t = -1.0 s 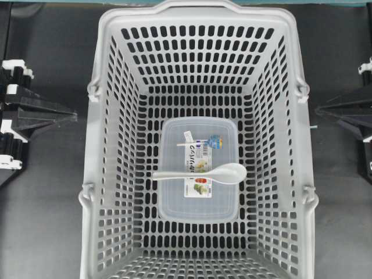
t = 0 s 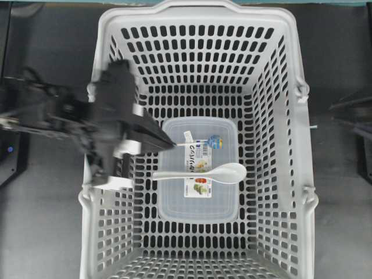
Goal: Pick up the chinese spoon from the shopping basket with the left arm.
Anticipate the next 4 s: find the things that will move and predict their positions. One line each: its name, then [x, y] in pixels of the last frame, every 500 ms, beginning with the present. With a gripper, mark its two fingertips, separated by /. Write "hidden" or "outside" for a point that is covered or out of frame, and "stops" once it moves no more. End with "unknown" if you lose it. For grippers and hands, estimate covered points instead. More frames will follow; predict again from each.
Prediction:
white chinese spoon: [203, 174] [203, 174] [203, 174] [203, 175] [207, 173] [213, 160] stops
robot's left gripper: [174, 144]/[174, 149] [198, 141]/[198, 184] [199, 158]/[197, 197] [197, 164]/[196, 192] [203, 169]/[203, 178] [206, 154]/[205, 165] [207, 153]/[207, 165] stops
robot's right gripper: [351, 117]/[349, 93] [353, 129]/[349, 79] [357, 127]/[353, 77] stops

